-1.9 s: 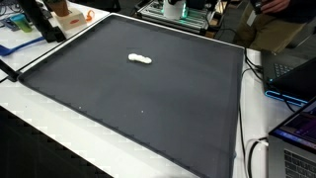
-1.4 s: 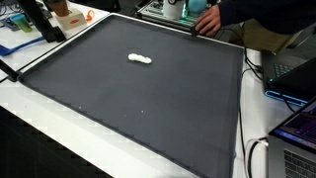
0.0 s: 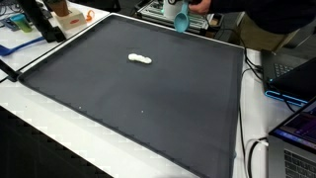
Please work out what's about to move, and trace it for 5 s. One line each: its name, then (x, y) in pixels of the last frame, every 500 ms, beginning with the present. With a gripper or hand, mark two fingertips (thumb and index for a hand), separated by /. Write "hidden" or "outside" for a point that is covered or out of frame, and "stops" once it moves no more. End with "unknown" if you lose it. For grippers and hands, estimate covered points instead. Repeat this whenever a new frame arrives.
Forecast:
teal measuring scoop: (182, 18) (211, 17) (215, 26) (198, 18) (194, 13) (197, 10) (196, 8) (193, 8) (193, 8) (183, 10) (171, 12)
human hand: (189, 6)/(190, 11) (225, 2)/(214, 1) (206, 16)/(210, 18) (191, 3)/(194, 7) (197, 1)/(197, 5) outside outside outside (273, 13)/(271, 18) outside outside

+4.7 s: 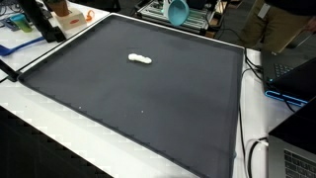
teal measuring scoop: (178, 10) (165, 14) (146, 18) (145, 23) (147, 31) (149, 37) (149, 45) (147, 50) (145, 48) stops
human hand: outside (308, 27)/(304, 32) (309, 26)/(305, 33) (305, 27)/(301, 33) (309, 29)/(306, 34) (309, 30)/(305, 35) (308, 30)/(305, 35) (308, 30)/(305, 35) (310, 33)/(306, 38) (311, 36)/(308, 41) (313, 38)/(309, 44)
gripper: outside outside outside outside/(156, 2) (144, 9)/(155, 12) (146, 15)/(158, 17) (147, 25)/(158, 27) (147, 32)/(157, 35) (150, 36)/(160, 38) (145, 31)/(155, 35) (141, 27)/(152, 30)

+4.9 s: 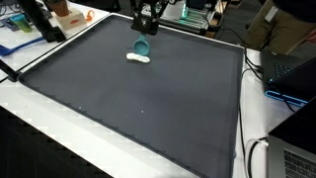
teal measuring scoop: (142, 45) (154, 51) (150, 45) hidden hidden hidden hidden hidden hidden hidden hidden
human hand: (313, 38)/(309, 44) outside (287, 26)/(284, 31) (216, 16)/(214, 24) (144, 5)/(144, 17) (202, 8)/(201, 20) (260, 11)/(259, 22) (307, 13)/(305, 24) outside outside outside
gripper: (139, 25)/(149, 28) (150, 28)/(160, 29) (146, 19)/(158, 20) (142, 3)/(155, 3) outside outside outside outside outside/(147, 0) (153, 18)/(169, 23) (146, 25)/(161, 31)

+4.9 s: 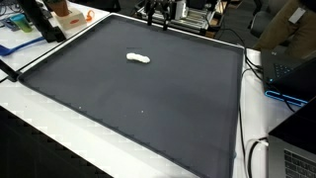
gripper: (149, 26)/(164, 31) (146, 25)/(161, 30) (143, 25)/(158, 30) (143, 25)/(160, 30) (142, 32)/(158, 37) (140, 32)/(156, 38) (137, 33)/(153, 38) (136, 35)/(152, 41) (138, 41)/(155, 45) (133, 38)/(149, 40) (132, 37)/(148, 38)

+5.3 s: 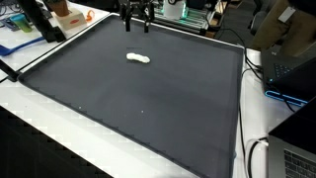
gripper: (129, 32)/(146, 34) (127, 21)/(145, 21) (129, 23)/(146, 23) (122, 19)/(139, 23) (117, 14)/(133, 23) (121, 14)/(137, 24) (121, 14)/(137, 24) (117, 11)/(135, 21) (115, 11)/(135, 21) (108, 20)/(128, 28) (96, 29)/(117, 39)

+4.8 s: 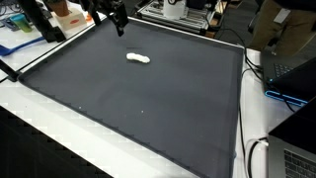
gripper: (100, 26)/(121, 36) (91, 31)/(112, 42) (86, 33)/(105, 45) (95, 31)/(113, 42) (98, 28)/(115, 39) (103, 29)/(118, 39) (105, 28)/(113, 39) (104, 30)/(112, 41) (106, 31)/(113, 43) (110, 35)/(115, 48) (113, 38)/(117, 50)

